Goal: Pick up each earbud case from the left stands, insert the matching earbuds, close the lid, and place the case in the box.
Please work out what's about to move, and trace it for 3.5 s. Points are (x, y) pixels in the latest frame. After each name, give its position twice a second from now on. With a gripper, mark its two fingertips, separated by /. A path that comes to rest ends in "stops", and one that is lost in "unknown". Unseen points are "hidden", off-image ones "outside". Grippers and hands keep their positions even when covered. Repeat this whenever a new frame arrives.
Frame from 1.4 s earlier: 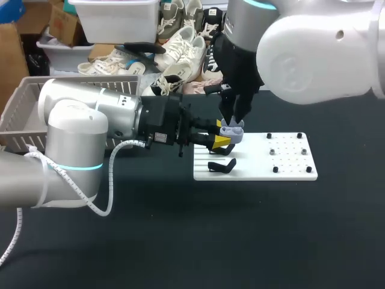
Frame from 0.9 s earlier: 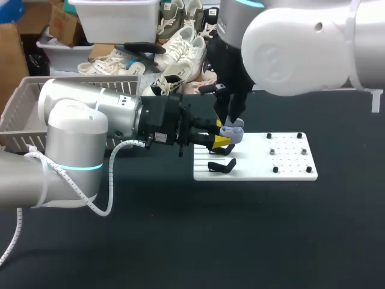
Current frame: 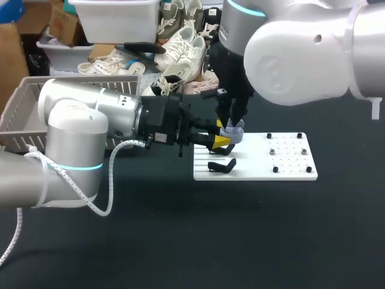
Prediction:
robot's right gripper: (226, 125)/(232, 123) (226, 127)/(232, 125) (227, 131)/(233, 129) (220, 130)/(234, 126) (231, 108)/(262, 106) (239, 115)/(277, 115) (239, 120)/(277, 120) (247, 102)/(284, 99)

